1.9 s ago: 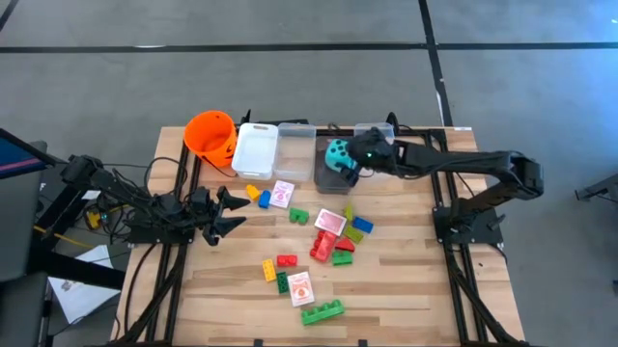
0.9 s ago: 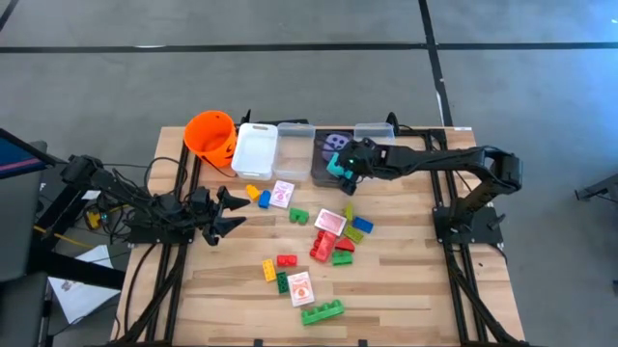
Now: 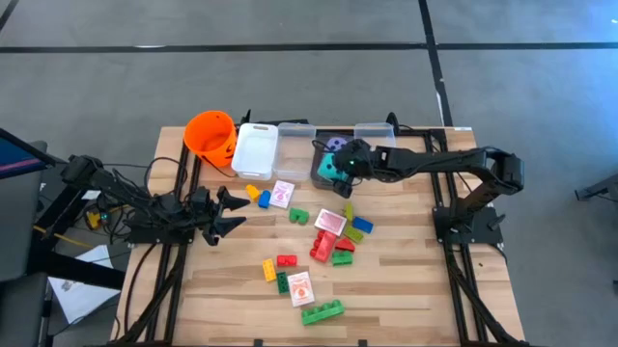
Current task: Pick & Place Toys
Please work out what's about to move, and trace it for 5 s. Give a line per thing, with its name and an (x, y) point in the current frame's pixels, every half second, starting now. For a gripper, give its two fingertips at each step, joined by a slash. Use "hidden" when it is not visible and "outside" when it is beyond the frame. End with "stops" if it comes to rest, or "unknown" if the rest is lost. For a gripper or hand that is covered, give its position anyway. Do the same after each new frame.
teal foam die: (333, 167) (331, 166) (324, 159) (321, 158) (322, 160) (327, 161) (331, 161) (348, 155) (350, 157) (340, 161) (335, 158)
robot's left gripper: (250, 202)/(246, 218) (250, 203)/(246, 218) (250, 203)/(246, 218) (251, 203)/(246, 218) (250, 199)/(247, 214) (268, 155)/(277, 164) (325, 143)/(331, 149) (330, 148)/(332, 150) (330, 139)/(331, 140) (340, 154)/(340, 154) (341, 155)/(341, 155)
robot's right gripper: (331, 177)/(341, 156) (332, 174)/(342, 153) (322, 169)/(333, 147) (317, 164)/(332, 144) (319, 175)/(333, 154) (321, 179)/(333, 157) (323, 174)/(336, 153) (336, 163)/(350, 141) (342, 165)/(355, 145) (324, 170)/(333, 147) (325, 167)/(334, 145)

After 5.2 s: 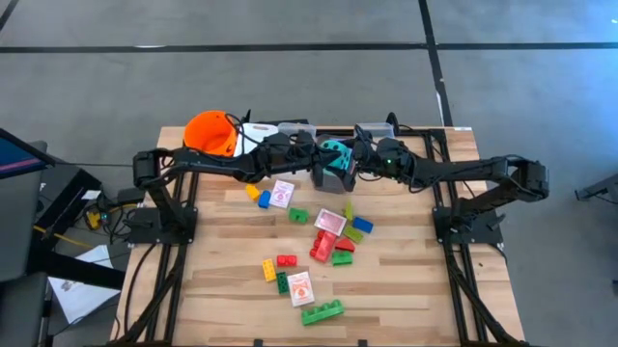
teal foam die: (335, 156) (336, 155) (336, 154) (336, 158) (334, 172) stops
robot's left gripper: (340, 154)/(340, 154) (342, 157)/(342, 157) (342, 156)/(342, 156) (340, 157)/(340, 157) (336, 154)/(336, 154) (326, 144)/(326, 144) (324, 177)/(324, 177) (325, 190)/(325, 190) (323, 192)/(323, 192) (323, 199)/(323, 199) (323, 199)/(323, 199)
robot's right gripper: (325, 165)/(335, 143) (326, 164)/(337, 142) (327, 163)/(338, 142) (327, 166)/(337, 144) (326, 164)/(336, 142) (326, 187)/(333, 164) (335, 222)/(346, 199) (362, 227)/(377, 208) (366, 235)/(378, 215) (367, 235)/(379, 215) (364, 234)/(373, 218)

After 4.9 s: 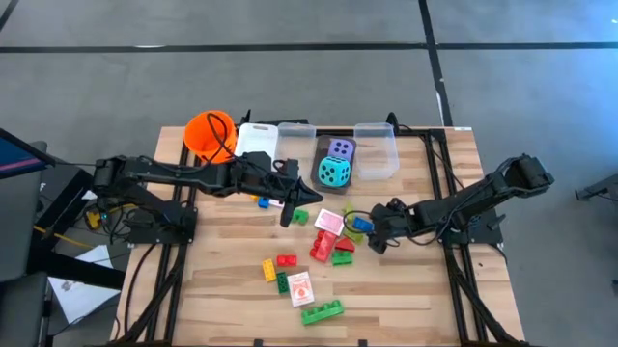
blue brick: (363, 225) (364, 224) (360, 216) (359, 214) (359, 214) (358, 213) (357, 213) (358, 215) (363, 204) (370, 176) (369, 169)
robot's left gripper: (323, 199)/(323, 199) (323, 199)/(323, 199) (323, 199)/(323, 199) (317, 193)/(317, 193) (315, 181)/(315, 181) stops
robot's right gripper: (366, 234)/(376, 217) (370, 230)/(377, 219) (370, 216)/(370, 216) (369, 222)/(377, 210) (369, 217)/(377, 199) (360, 218)/(363, 201) (353, 227)/(351, 210) (353, 227)/(351, 214) (351, 216)/(351, 209) (369, 162)/(375, 158) (362, 149)/(373, 141)

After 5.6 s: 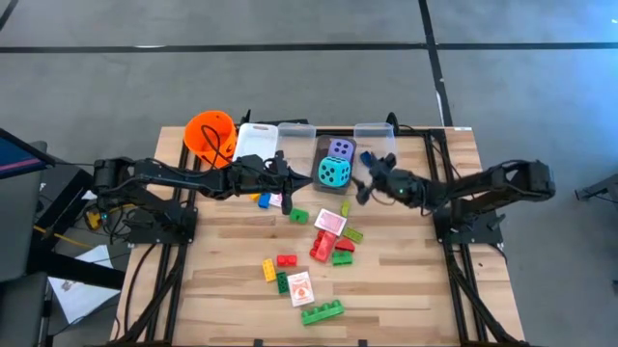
lime green brick: (352, 234) (352, 234) (352, 234) (352, 234) (352, 234) (352, 234) (352, 235) (353, 233) (358, 228) (371, 192) (383, 148)
robot's right gripper: (348, 177)/(359, 163) (345, 206)/(353, 191) (346, 226)/(352, 210) (355, 237)/(362, 220) (362, 241)/(369, 224) (363, 250)/(368, 233) (348, 246)/(355, 229) (349, 240)/(353, 229) (352, 229)/(356, 223) (365, 189)/(372, 185) (379, 148)/(387, 145)

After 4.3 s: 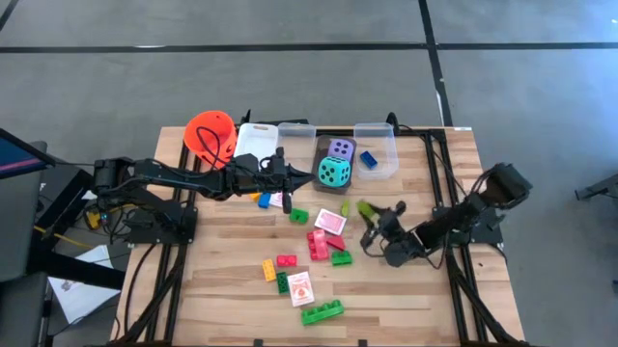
lime green brick: (366, 209) (378, 166) (379, 154) (373, 162) stops
robot's left gripper: (315, 176)/(315, 176) (315, 176)/(315, 176) (315, 176)/(315, 176) (315, 177)/(315, 177) (315, 178)/(315, 178) (315, 178)/(315, 178) (313, 183)/(313, 183) (293, 219)/(293, 220) (287, 244)/(282, 256) (267, 247)/(257, 262) (269, 255)/(257, 268)
robot's right gripper: (360, 209)/(366, 203) (372, 163)/(380, 160) (370, 144)/(382, 139) (355, 164)/(368, 154) (348, 223)/(355, 208) (354, 219)/(362, 205) (344, 229)/(352, 214) (342, 231)/(350, 216) (343, 230)/(351, 216) (341, 233)/(349, 219) (336, 230)/(344, 216)

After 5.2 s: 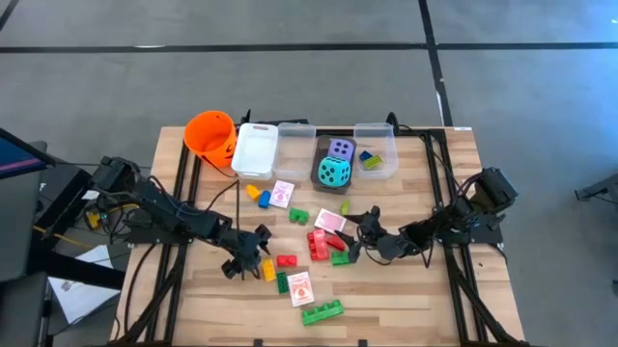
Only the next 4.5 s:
yellow brick: (269, 270) (271, 273) (273, 276) (274, 280) (272, 288) stops
small red brick: (287, 260) (290, 263) (294, 265) stops
robot's left gripper: (270, 255)/(257, 268) (277, 257)/(265, 270) (281, 264)/(269, 278) (275, 272)/(265, 287) (271, 281)/(258, 295) (273, 282)/(260, 296) (282, 287)/(269, 301) (282, 291)/(269, 306) (279, 292)/(271, 302) (283, 292)/(278, 300)
robot's right gripper: (335, 230)/(343, 216) (335, 230)/(343, 217) (335, 231)/(343, 217) (332, 236)/(341, 223) (323, 244)/(330, 229) stops

